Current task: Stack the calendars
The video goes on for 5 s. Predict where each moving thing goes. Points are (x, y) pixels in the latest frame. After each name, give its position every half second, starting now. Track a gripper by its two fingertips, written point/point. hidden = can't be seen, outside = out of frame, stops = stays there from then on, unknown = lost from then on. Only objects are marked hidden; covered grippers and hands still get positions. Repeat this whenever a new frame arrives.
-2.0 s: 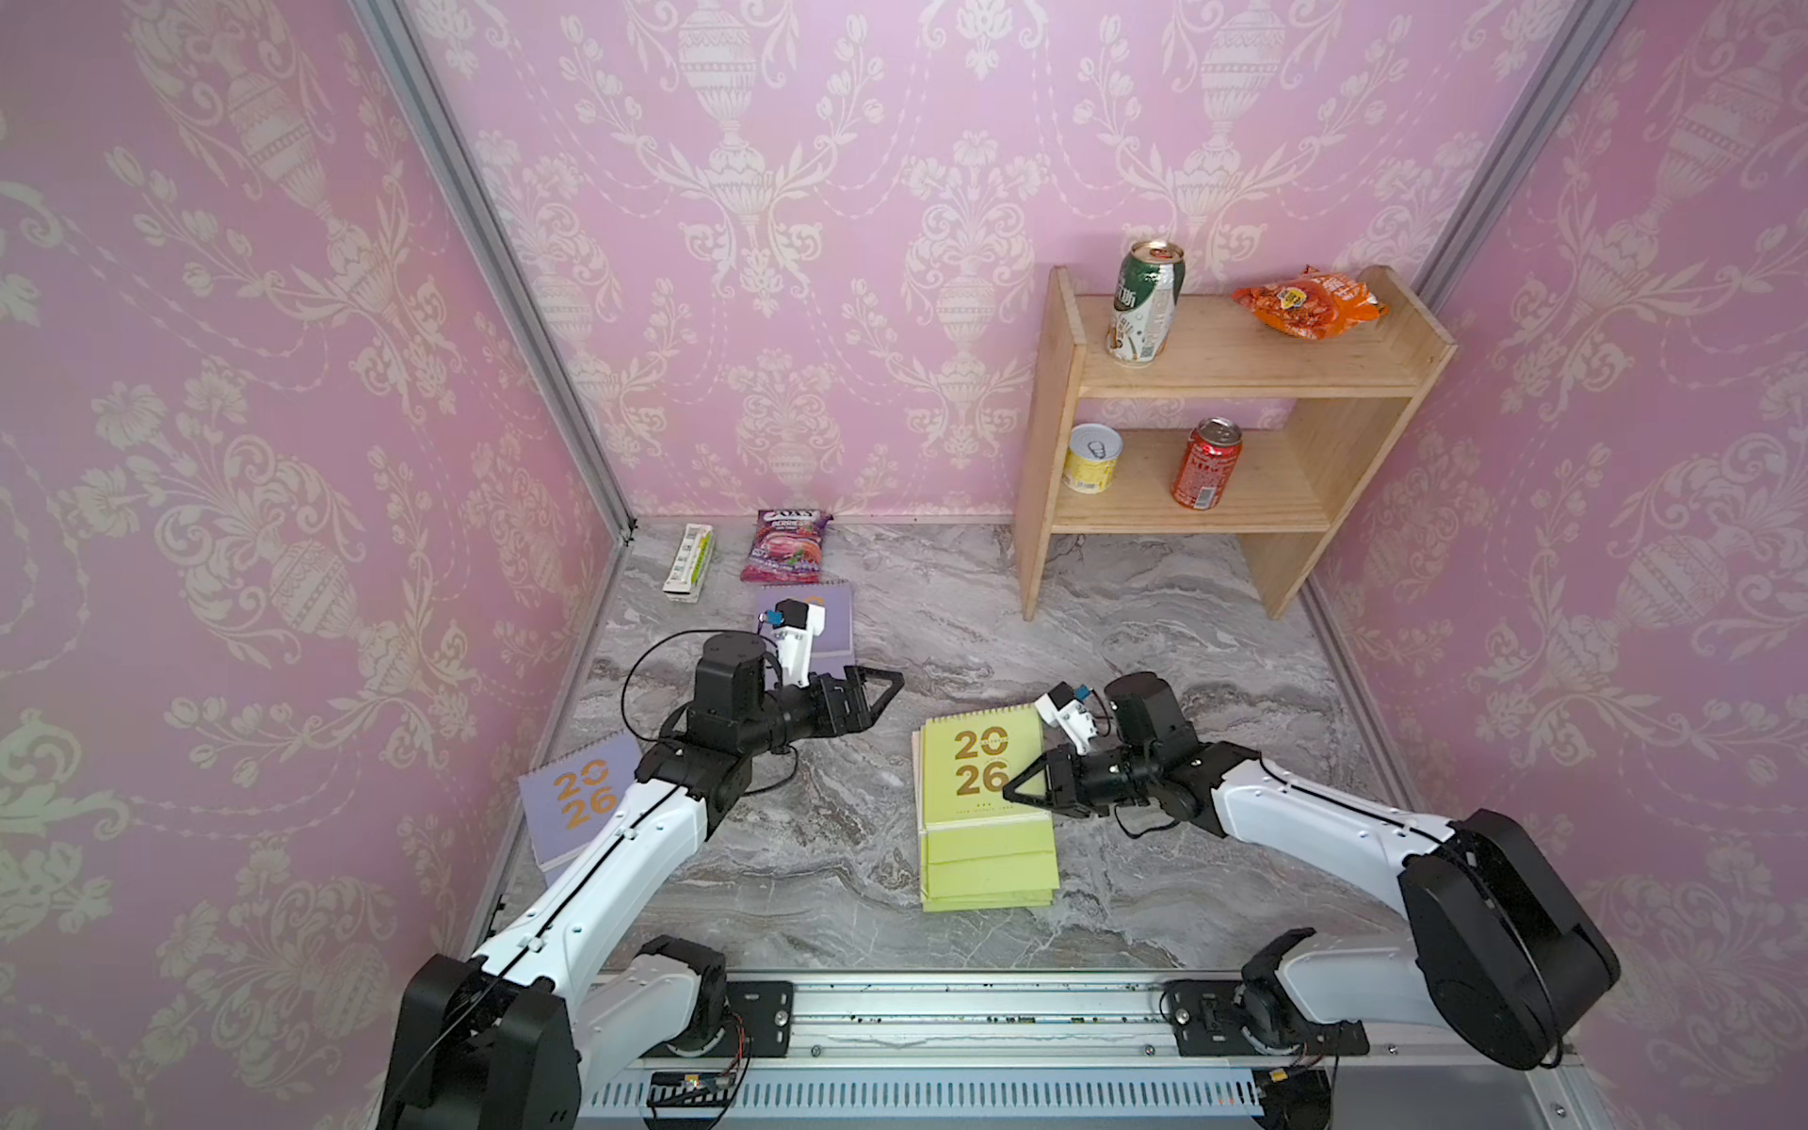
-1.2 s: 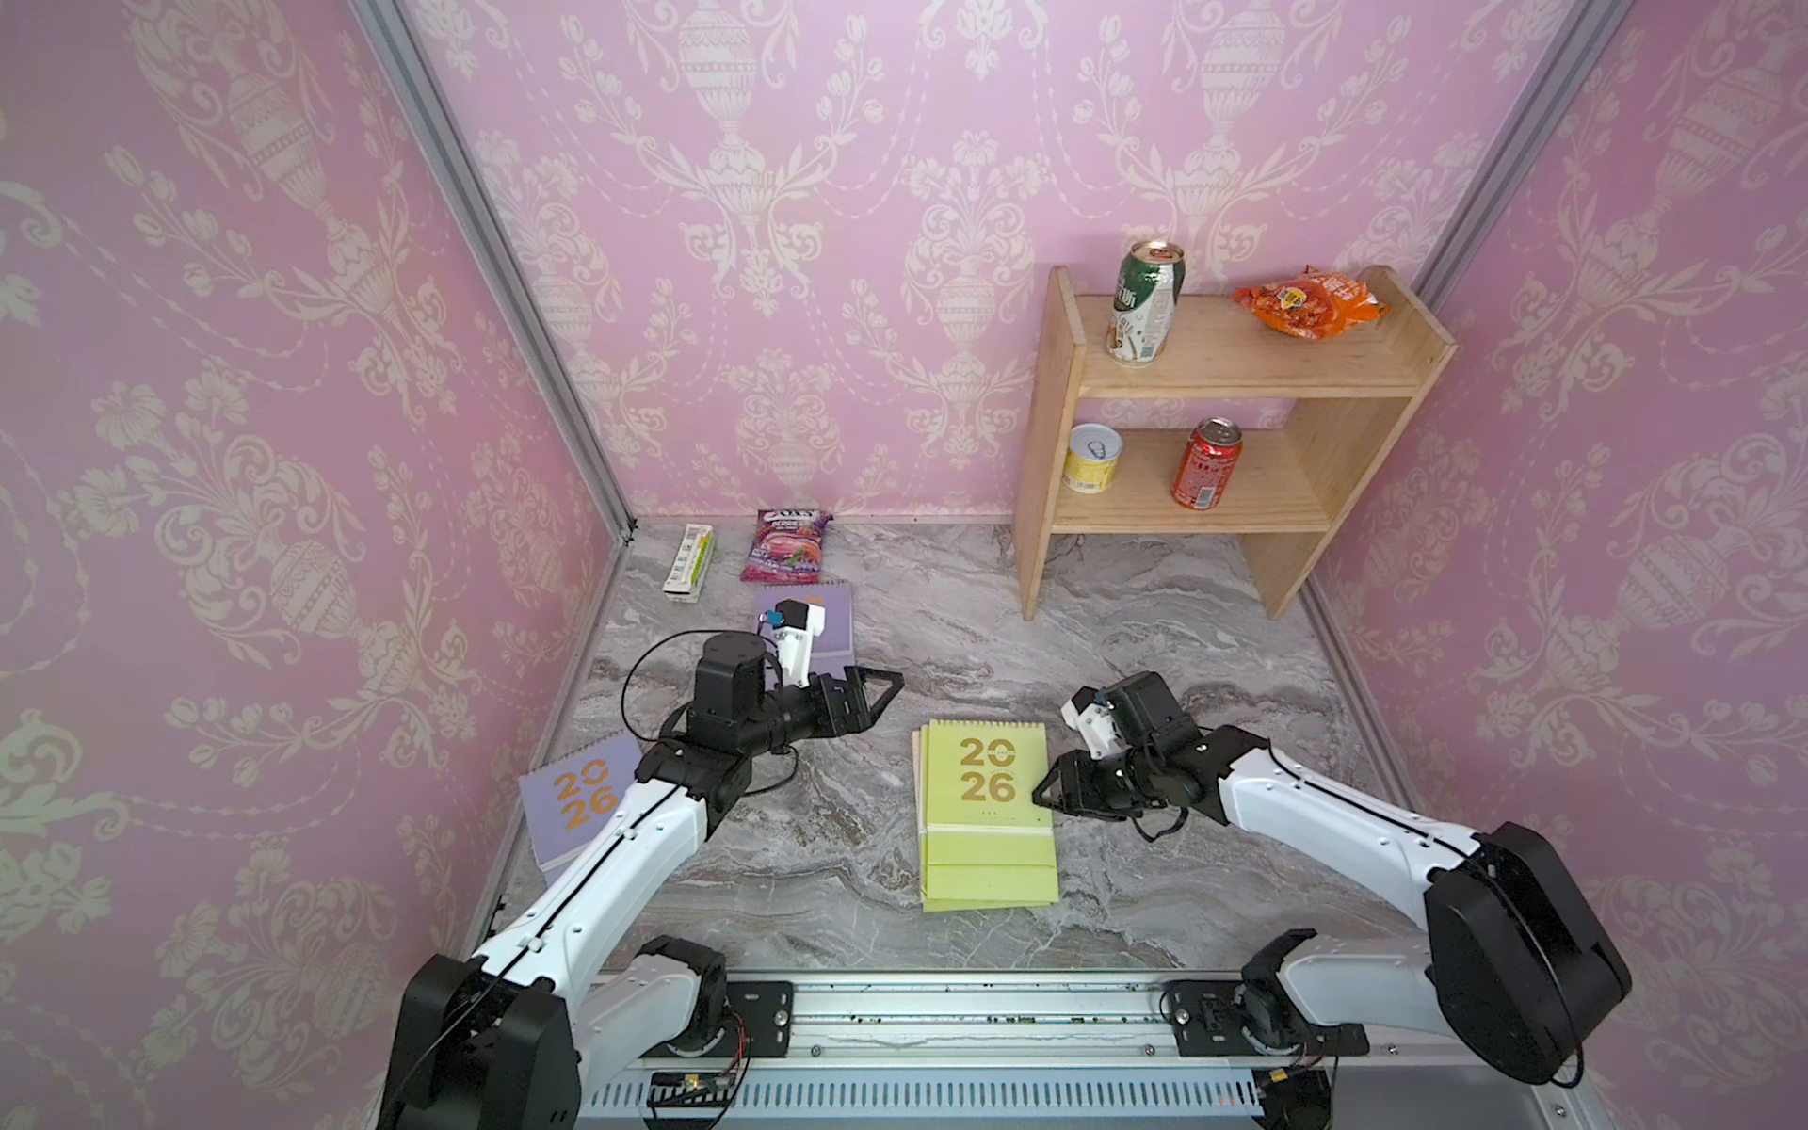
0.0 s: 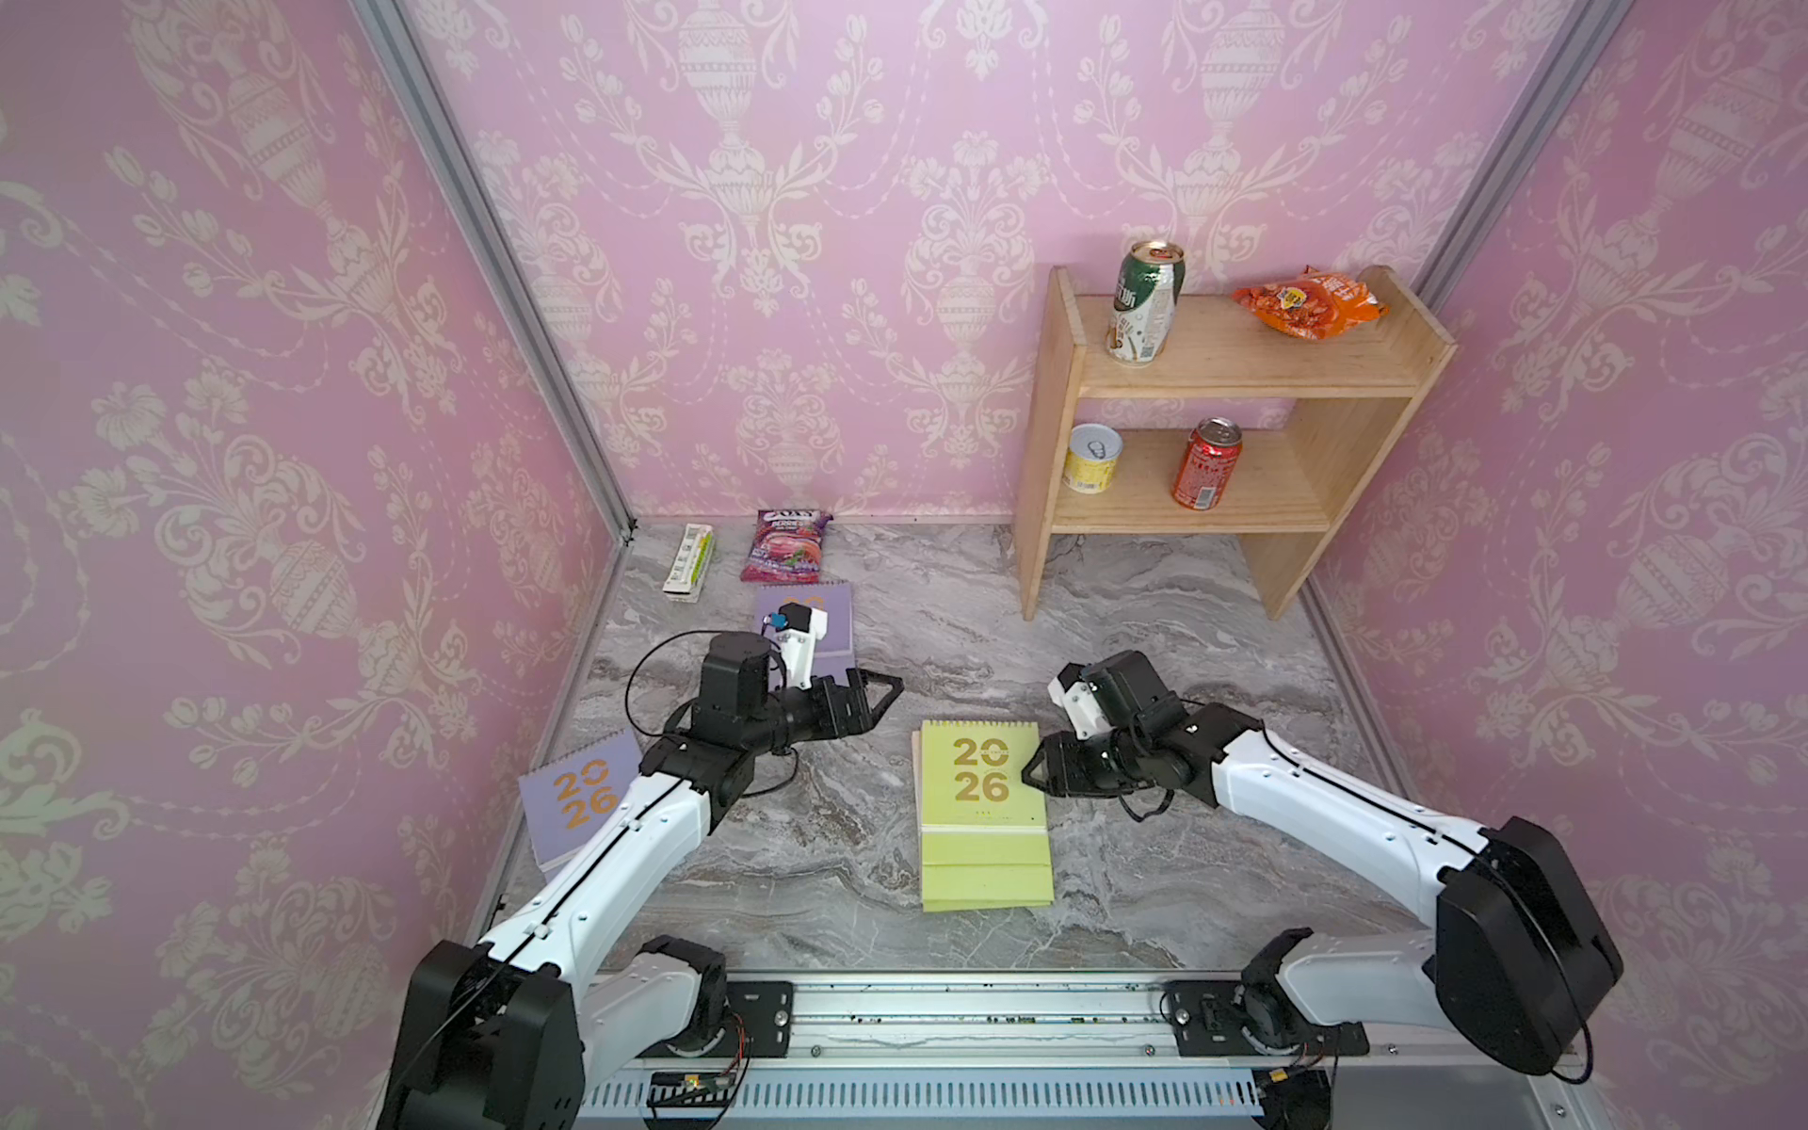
purple 2026 calendar: (802, 641) (802, 641) (802, 641) (802, 641) (806, 641) (815, 641) (834, 641) (846, 640) (853, 638) stops
robot's left gripper: (853, 693)/(901, 685) (778, 650)/(827, 624) (752, 643)/(803, 614) (745, 631)/(793, 603) (748, 633)/(793, 606) (765, 629)/(809, 605) (787, 628)/(830, 607) (802, 629)/(845, 609) stops
robot's right gripper: (1023, 777)/(1051, 778) (950, 687)/(993, 686) (873, 624)/(918, 625) (839, 619)/(880, 623) (837, 631)/(878, 637) (840, 634)/(881, 642) (858, 634)/(898, 643) (866, 640)/(907, 649) stops

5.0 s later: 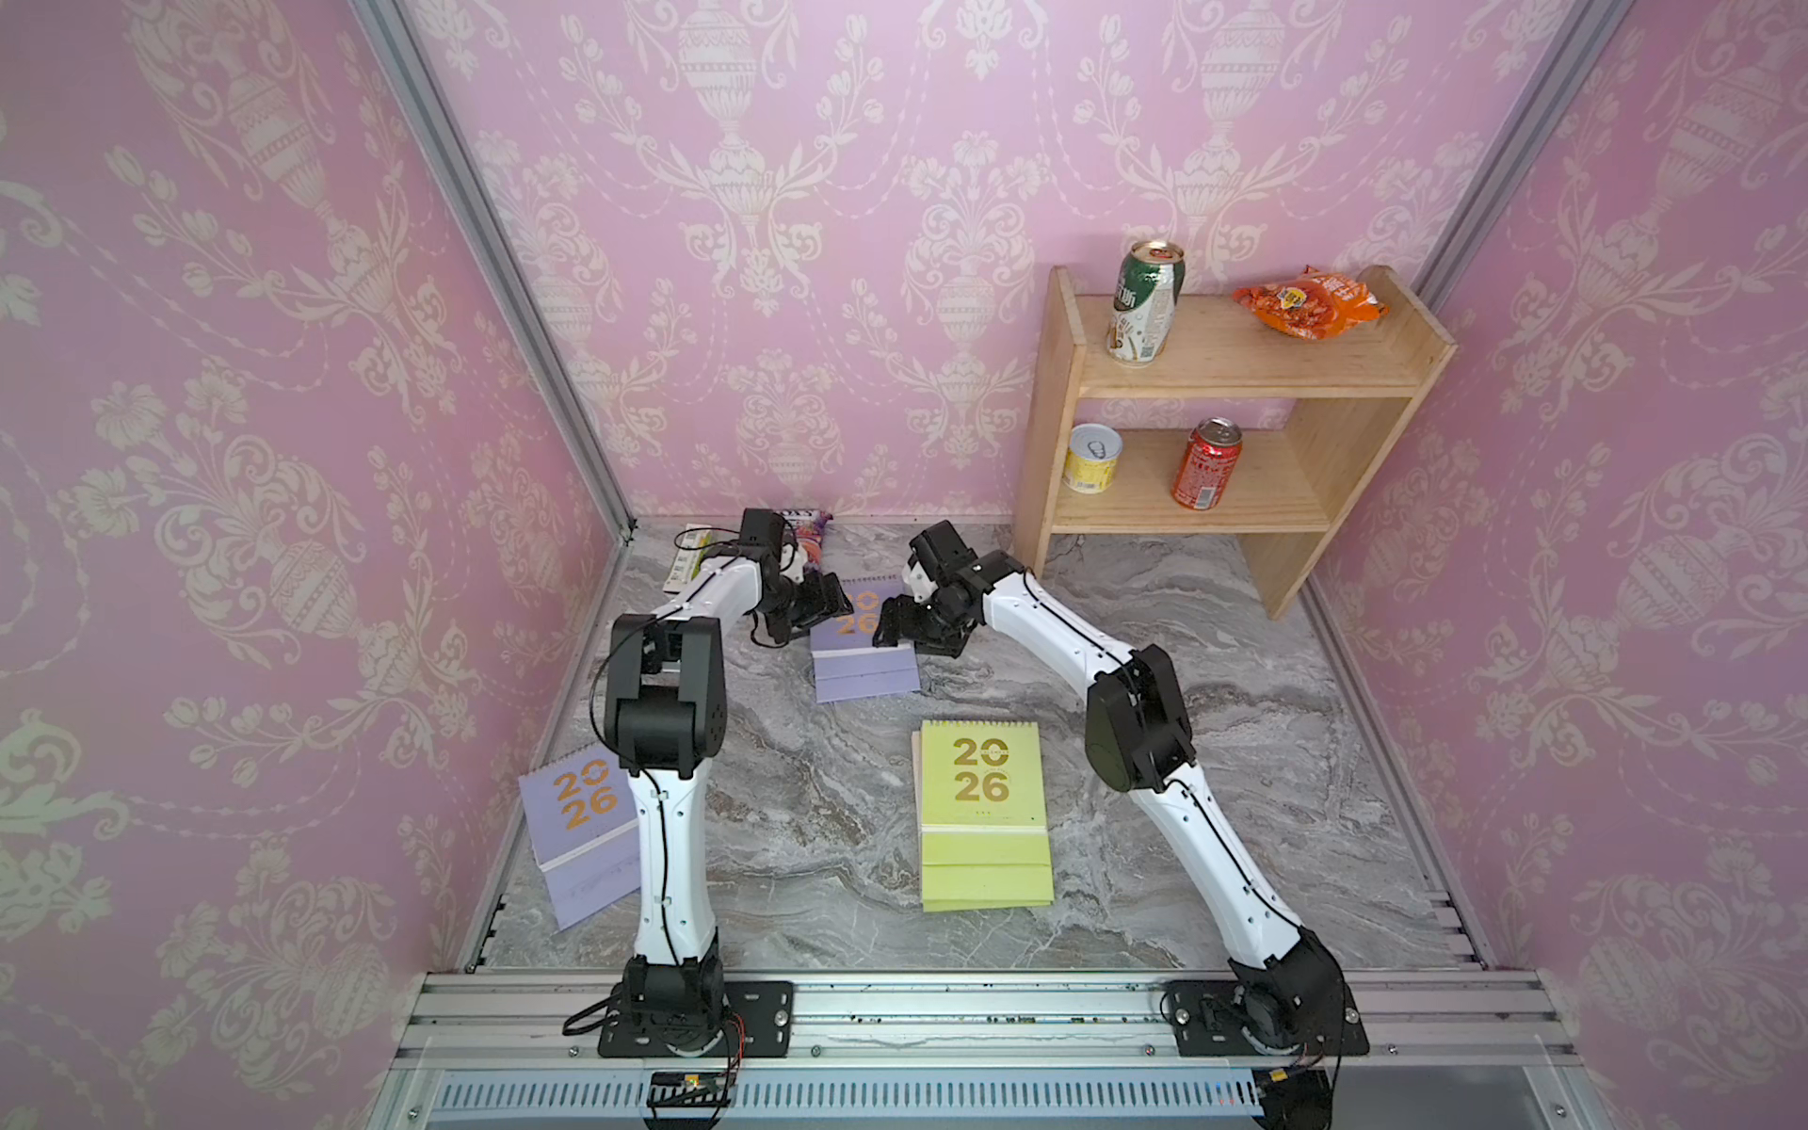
robot's right gripper: (875, 641)/(915, 648) (874, 638)/(910, 648) (851, 644)/(884, 653) (859, 641)/(894, 650) (898, 621)/(933, 629) (939, 641)/(964, 654) (935, 630)/(952, 642) (898, 636)/(914, 647) (886, 624)/(892, 629) (885, 616)/(886, 618) (909, 634)/(911, 635)

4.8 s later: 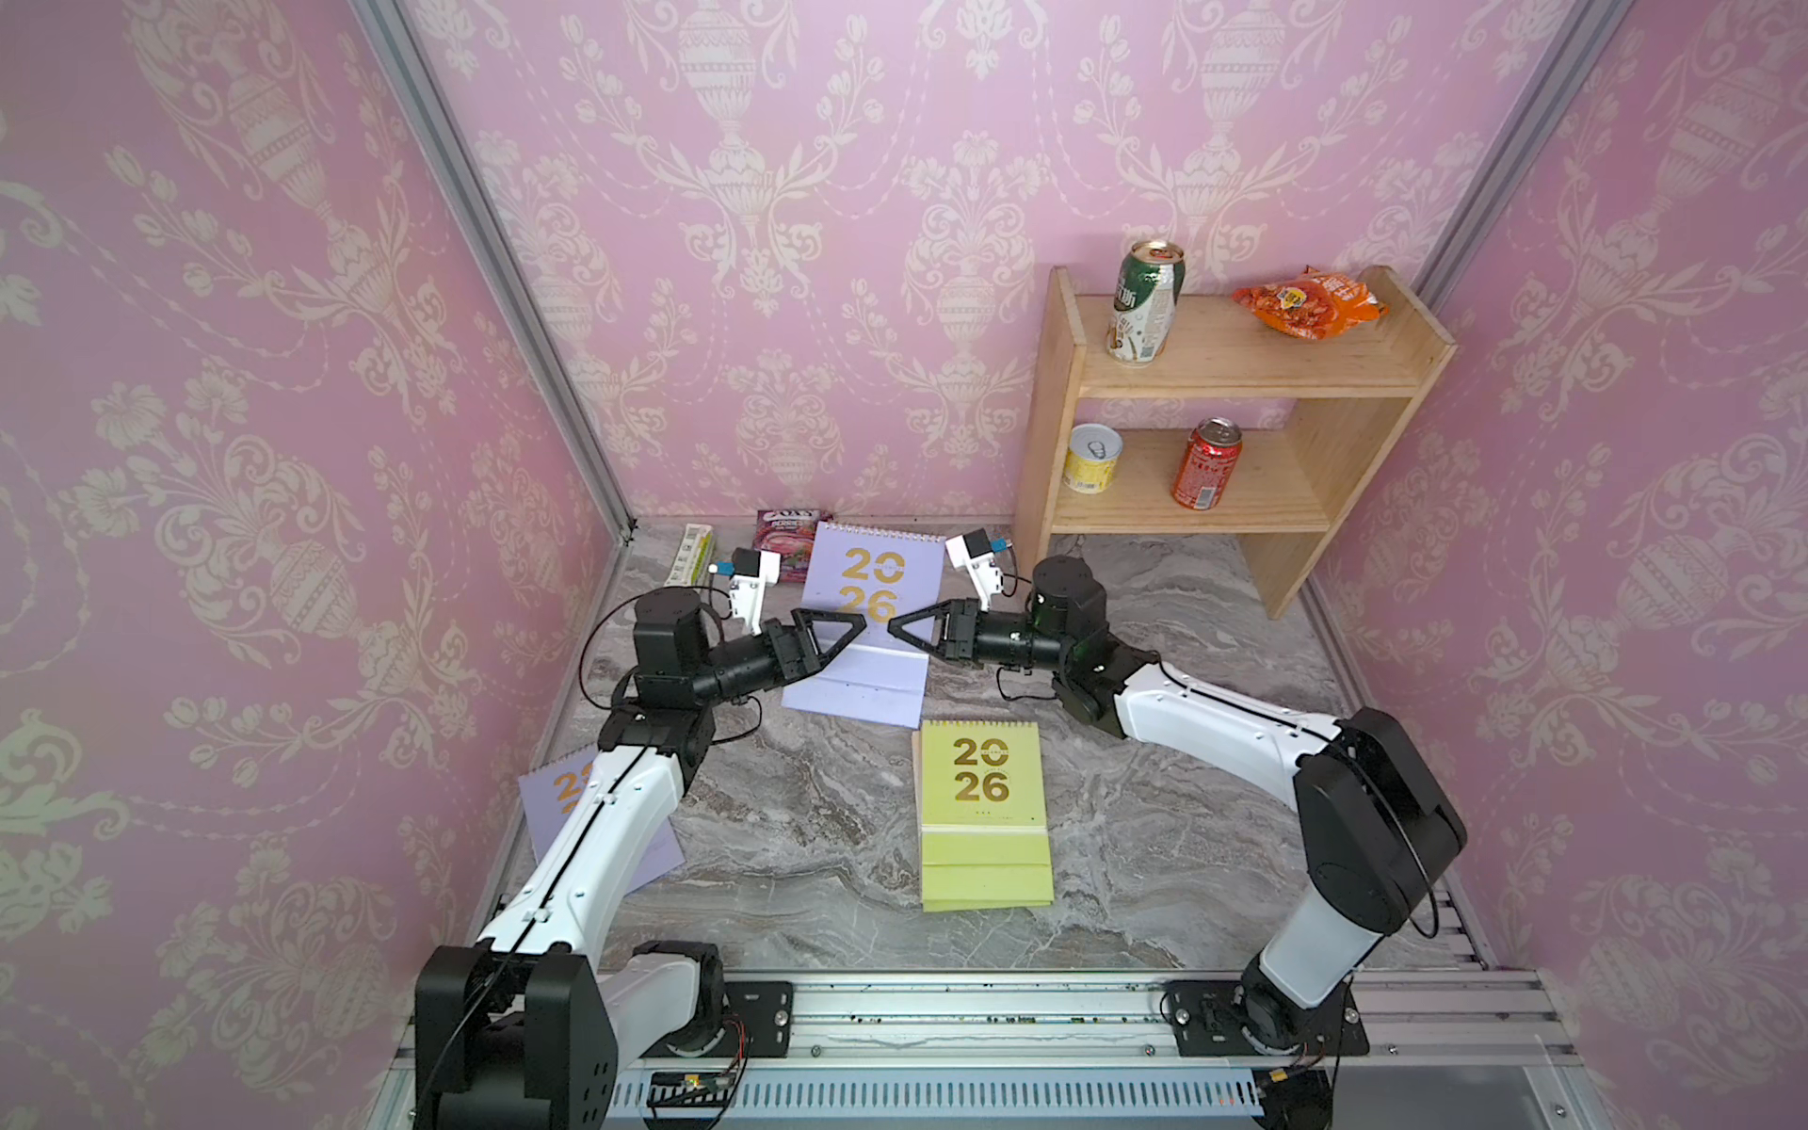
purple 2026 calendar: (864, 621) (940, 696) (988, 755) (992, 794) (994, 805) stops
robot's right gripper: (891, 624)/(893, 625) (983, 658)/(986, 659) (1013, 777)/(1017, 779) (1008, 787)/(1011, 789) (1009, 799)/(1012, 801) (1005, 800)/(1008, 802) (1013, 806)/(1026, 811) (1026, 798)/(1047, 803) stops

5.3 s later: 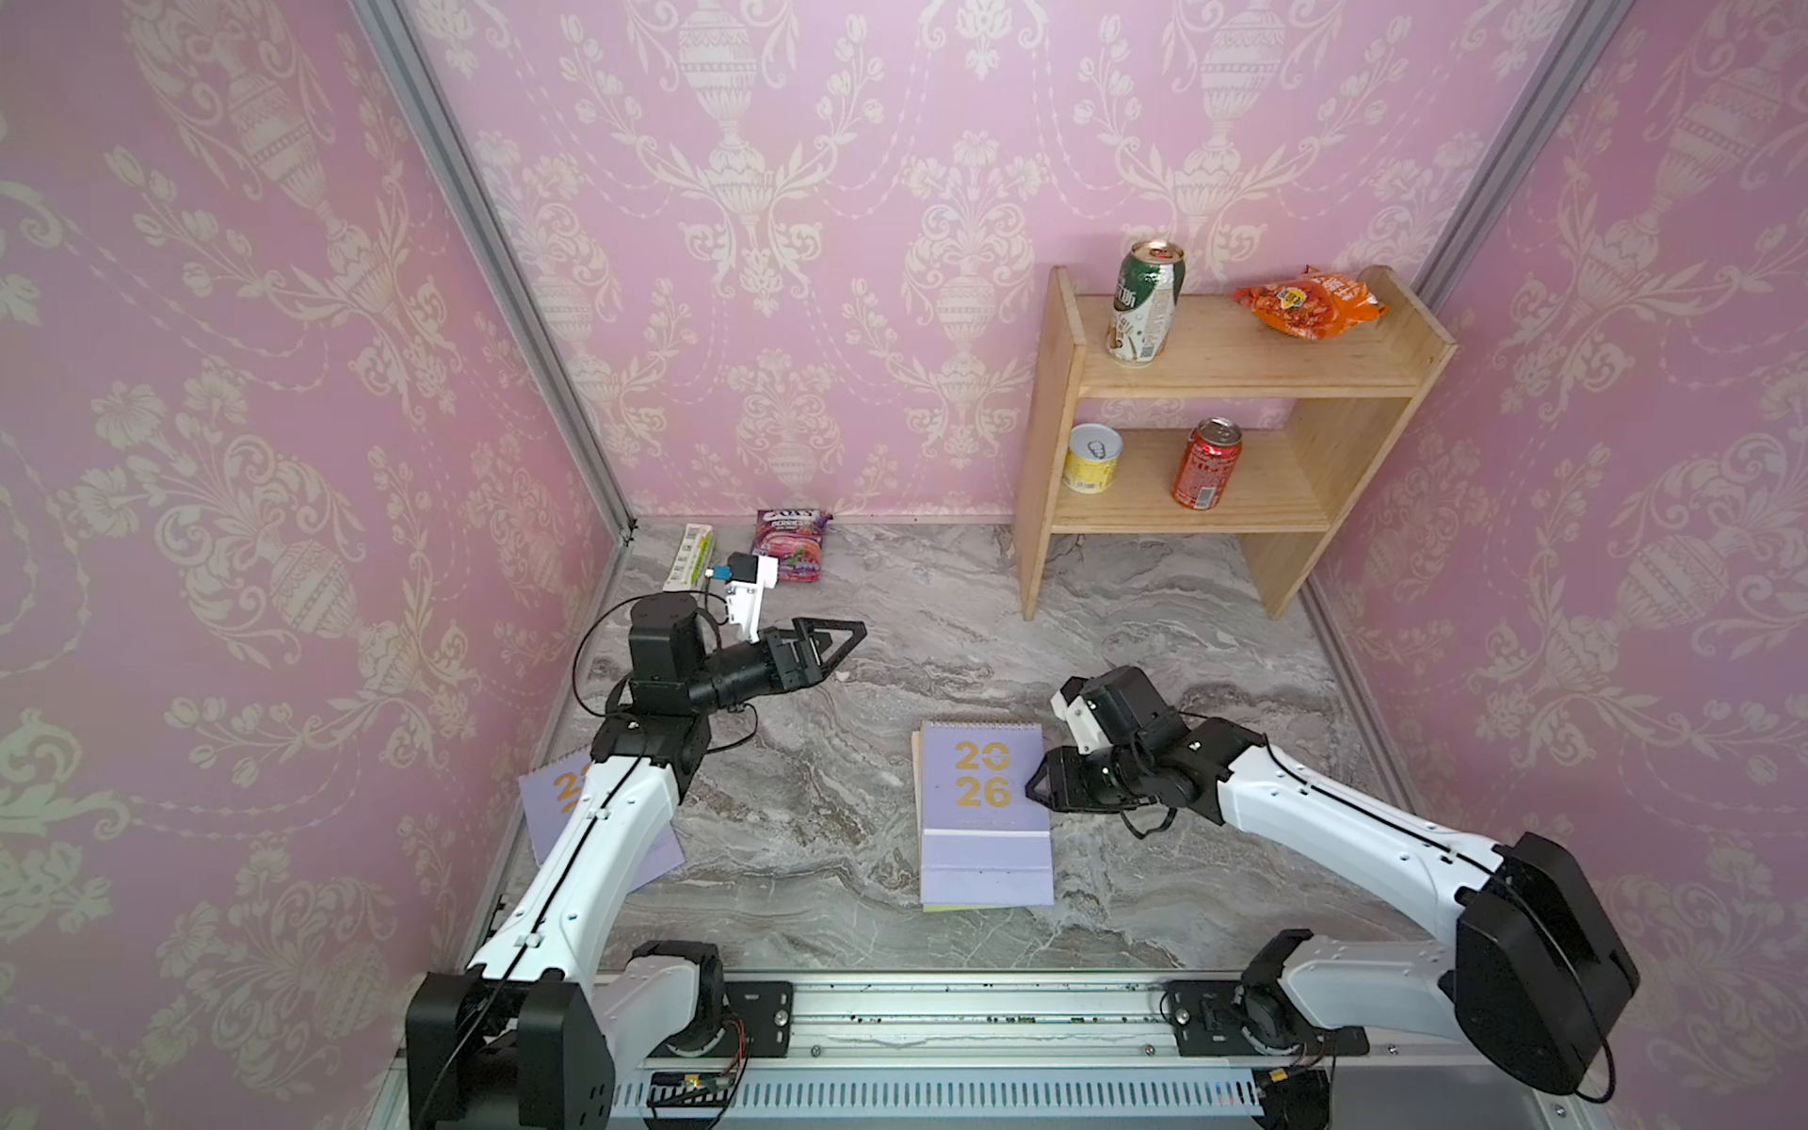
robot's left gripper: (830, 638)/(863, 629) (701, 672)/(767, 642) (582, 774)/(642, 712) (538, 852)/(579, 774) (517, 860)/(560, 784) (515, 868)/(569, 799) (534, 842)/(597, 785) (549, 806)/(611, 756) (573, 764)/(636, 723) (611, 736)/(673, 701) (632, 717)/(692, 682)
robot's right gripper: (1027, 791)/(1054, 793) (978, 737)/(1033, 730) (875, 741)/(933, 723) (807, 772)/(865, 749) (796, 771)/(853, 751) (805, 773)/(861, 759) (826, 752)/(881, 746) (840, 739)/(894, 735) (852, 734)/(905, 732) (852, 732)/(907, 731) (837, 726)/(892, 723)

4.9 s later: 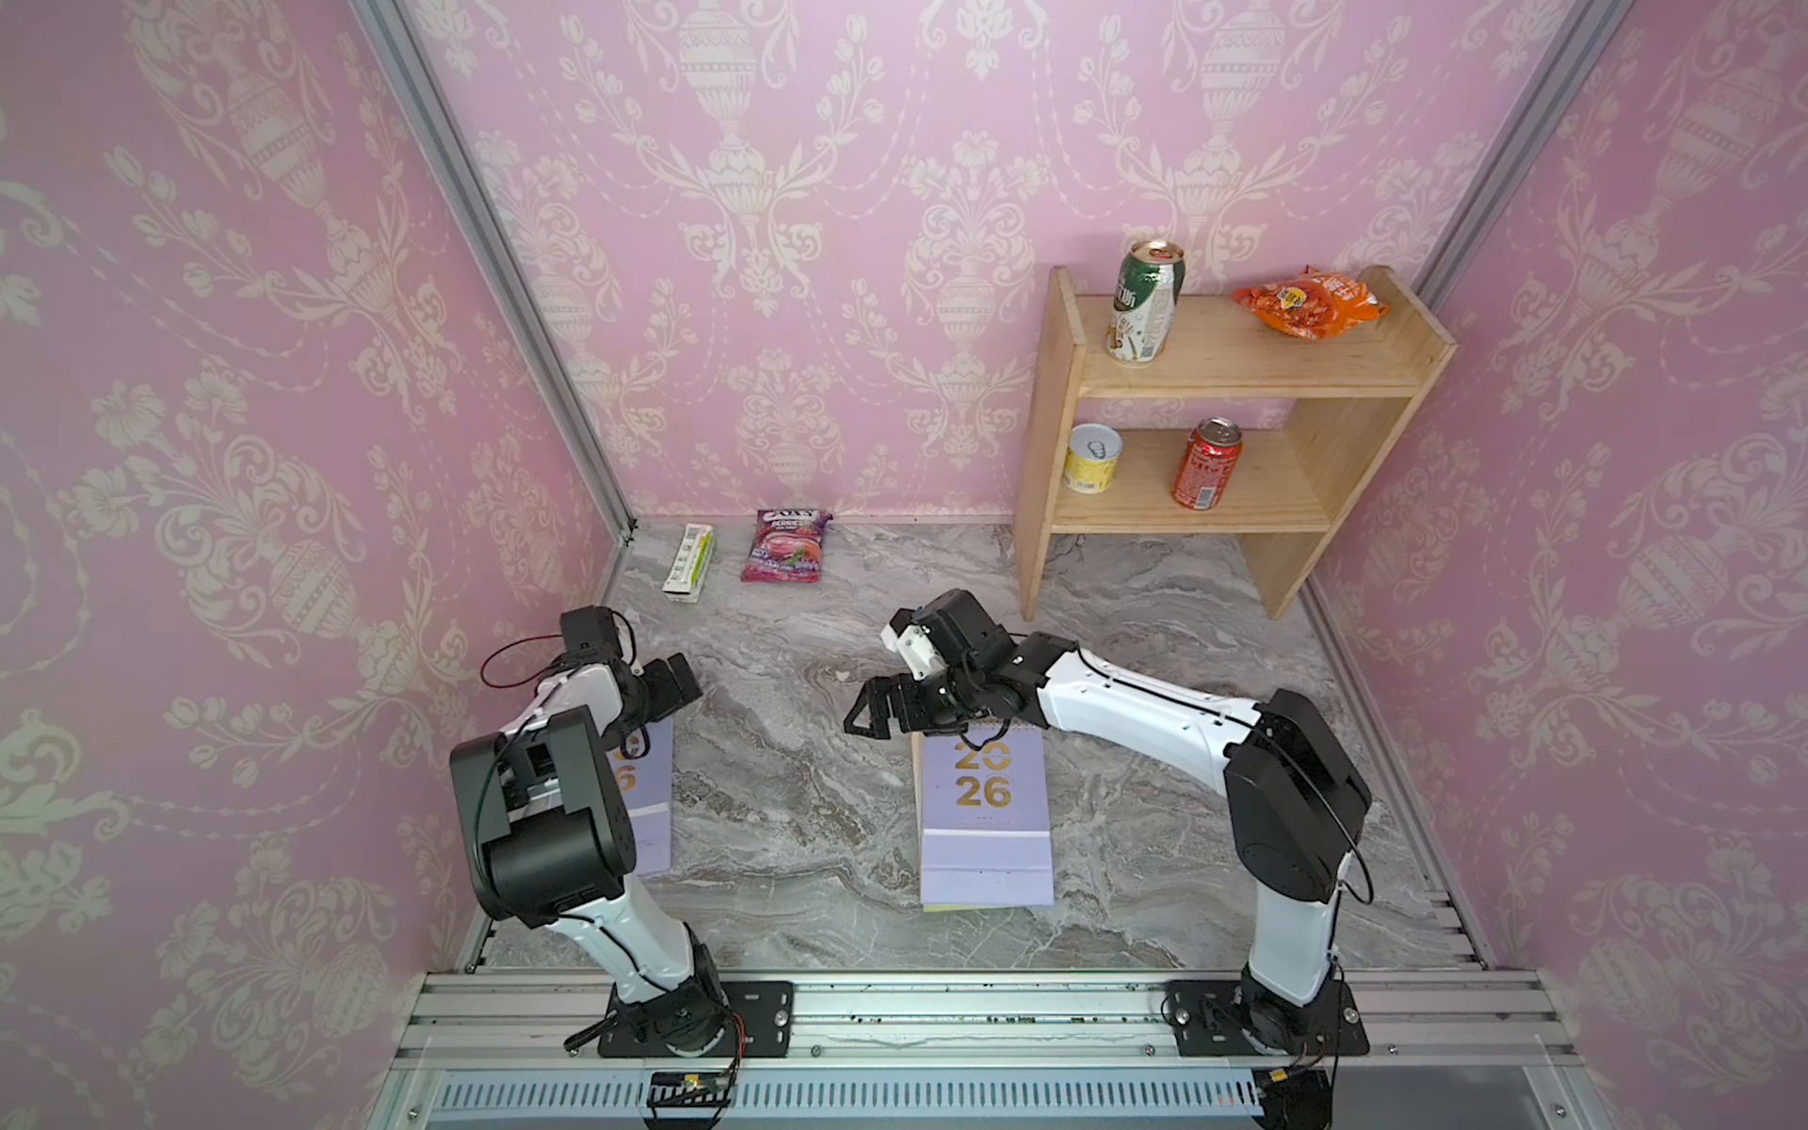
purple 2026 calendar: (610, 802) (610, 801) (610, 799) (617, 795) (636, 785) (659, 778) (686, 777) (706, 777) (726, 777) (750, 780) (754, 778)
robot's left gripper: (634, 722)/(693, 686) (564, 722)/(628, 679) (558, 776)/(618, 729) (558, 782)/(618, 734) (577, 769)/(637, 724) (604, 753)/(662, 710) (643, 744)/(696, 697) (658, 744)/(706, 696) (675, 746)/(722, 697) (698, 747)/(744, 700) (706, 745)/(752, 699)
robot's right gripper: (846, 726)/(901, 724) (798, 751)/(855, 741) (788, 765)/(846, 752) (788, 766)/(845, 753) (789, 765)/(847, 752) (786, 757)/(845, 747) (759, 745)/(820, 742) (732, 780)/(795, 779) (739, 776)/(802, 779) (753, 754)/(815, 760) (757, 747)/(817, 755)

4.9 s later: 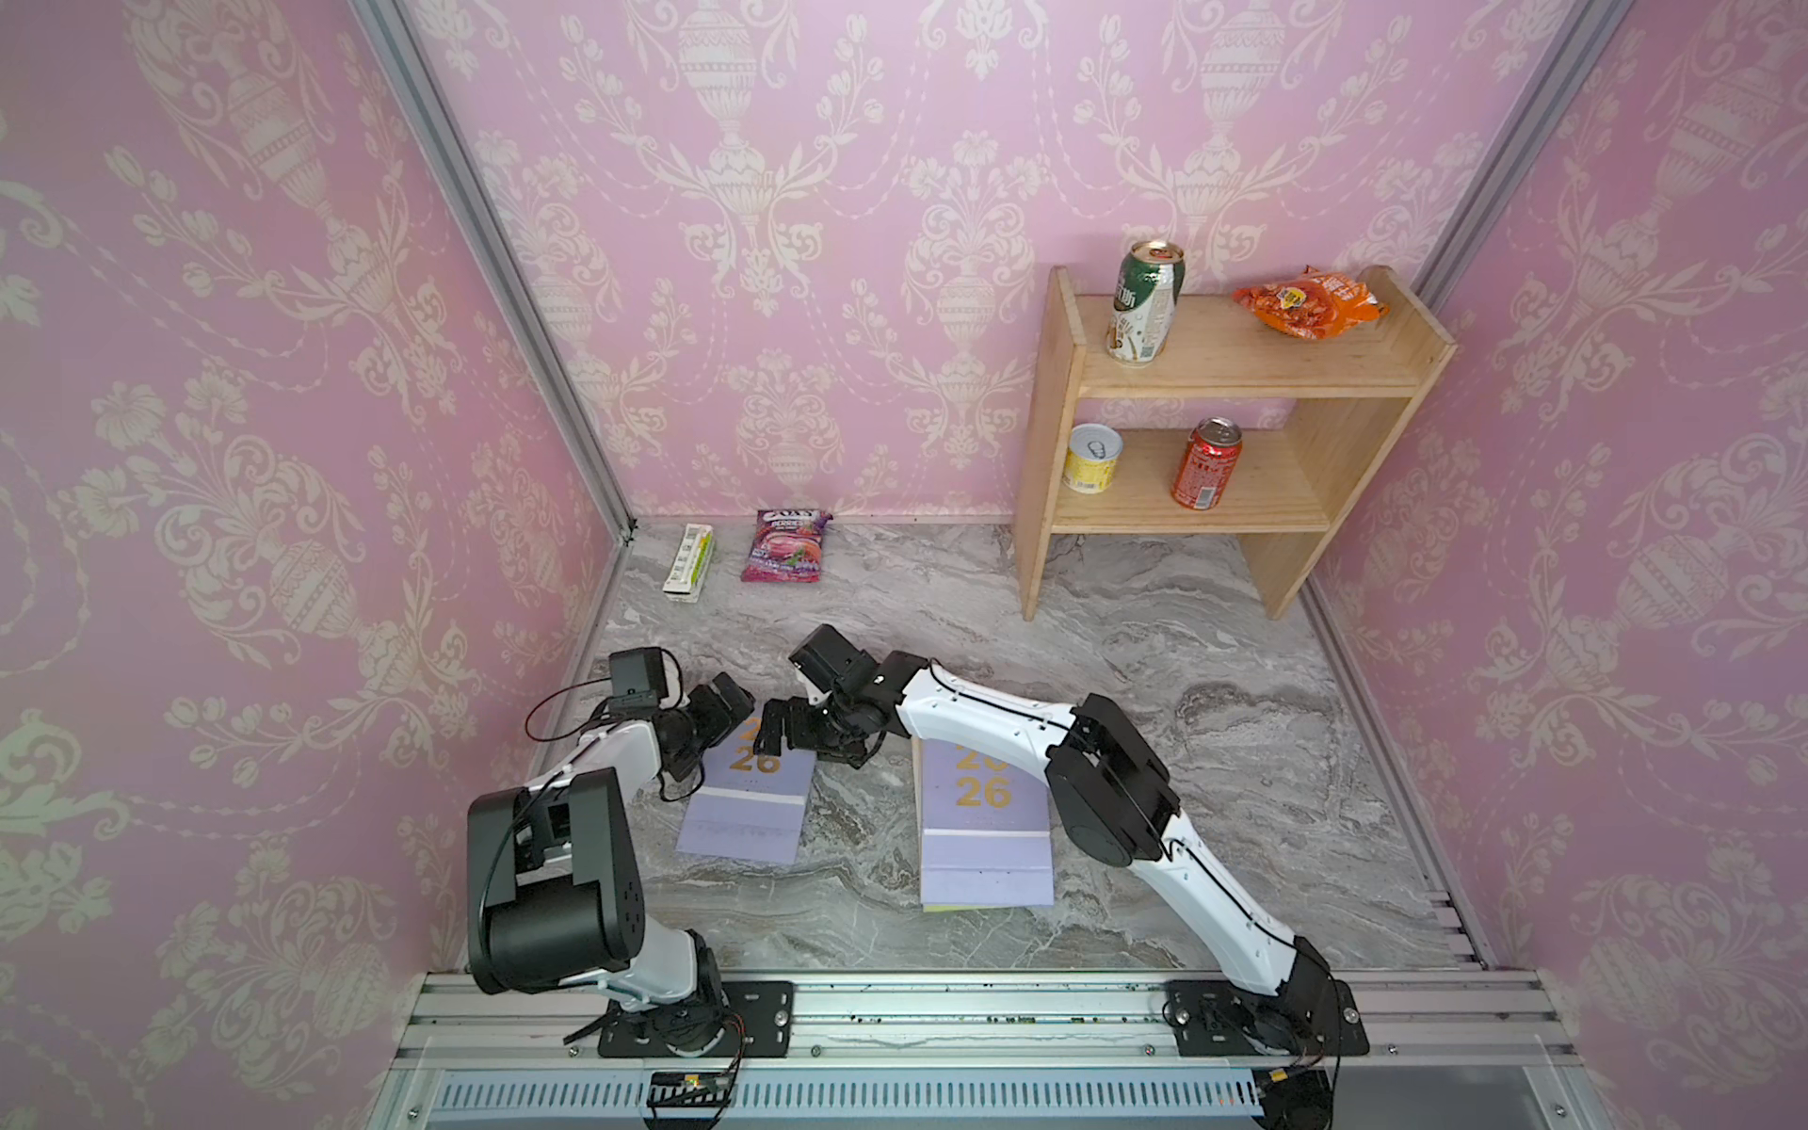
purple 2026 calendar: (754, 780) (754, 771) (768, 763) (780, 755) (788, 749) (788, 748) (787, 744) (788, 738) (793, 733) (837, 706) (898, 667)
robot's left gripper: (706, 745)/(753, 699) (707, 741)/(752, 695) (731, 738)/(775, 695) (728, 735)/(774, 691) (726, 729)/(773, 688) (728, 722)/(774, 683) (738, 712)/(781, 675) (748, 714)/(789, 677) (752, 718)/(792, 681) (757, 693)/(796, 658) (792, 648)/(833, 628)
robot's right gripper: (757, 748)/(818, 755) (762, 734)/(816, 745) (782, 688)/(834, 702) (787, 695)/(840, 707) (794, 707)/(847, 718) (785, 722)/(838, 730) (795, 718)/(841, 729) (791, 701)/(830, 712) (807, 707)/(817, 710) (838, 690)/(844, 692) (959, 687)/(963, 690)

